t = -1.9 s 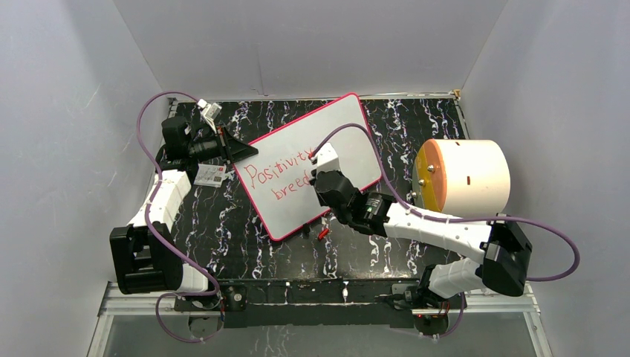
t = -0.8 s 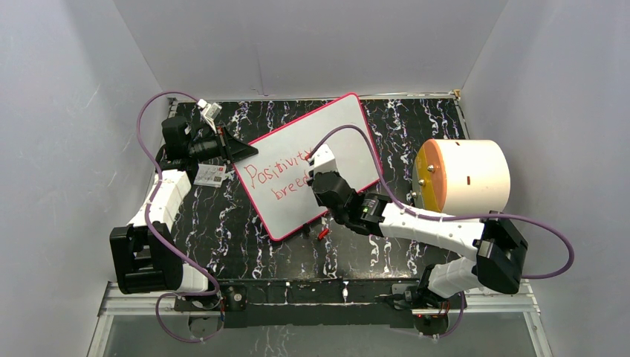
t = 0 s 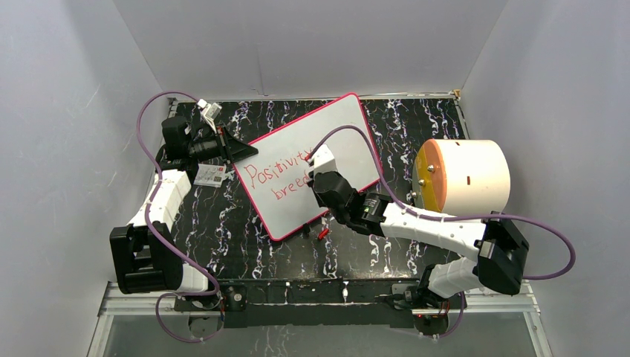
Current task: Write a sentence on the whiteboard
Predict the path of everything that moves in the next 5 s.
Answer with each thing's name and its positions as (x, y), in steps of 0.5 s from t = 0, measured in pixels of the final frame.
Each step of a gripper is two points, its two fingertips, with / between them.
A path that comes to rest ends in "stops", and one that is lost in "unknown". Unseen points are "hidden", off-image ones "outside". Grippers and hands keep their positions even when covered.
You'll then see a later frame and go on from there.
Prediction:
white marker with red tip: (314, 184) (315, 187) (317, 189) (322, 190) (323, 195) (330, 188) (333, 179) (332, 172) stops
robot's right gripper: (317, 182)/(319, 181) (320, 186)/(322, 185) (323, 189)/(325, 188) (324, 190)/(326, 189) (323, 194)/(325, 193) (335, 190)/(336, 189) (337, 178)/(339, 177) (333, 168)/(335, 167) stops

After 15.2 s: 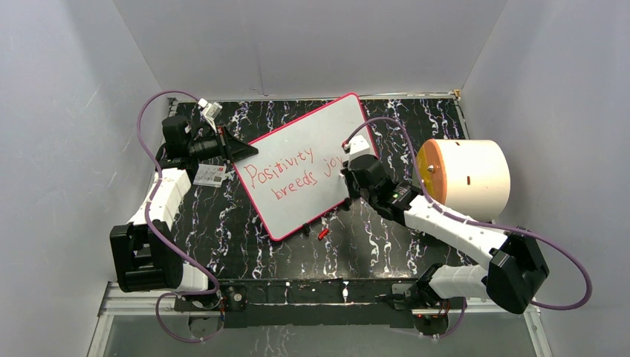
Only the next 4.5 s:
white marker with red tip: (345, 173) (353, 168) (356, 163) (359, 163) (371, 164) (383, 170) (393, 175) (399, 179) (399, 186) (395, 187)
robot's left gripper: (258, 150)/(258, 150) (258, 150)/(258, 151) (258, 150)/(258, 151) (258, 150)/(258, 151) (258, 150)/(258, 150) (251, 144)/(255, 144) (237, 142)/(250, 141) (239, 151)/(254, 152) (273, 190)/(287, 193) (306, 223)/(323, 230)
robot's right gripper: (347, 180)/(349, 179) (355, 172)/(357, 172) (356, 165)/(358, 165) (354, 164)/(356, 164) (366, 164)/(368, 163) (384, 168)/(386, 167) (389, 171)/(392, 171) (397, 174)/(399, 173) (397, 182)/(399, 181) (393, 185)/(395, 185)

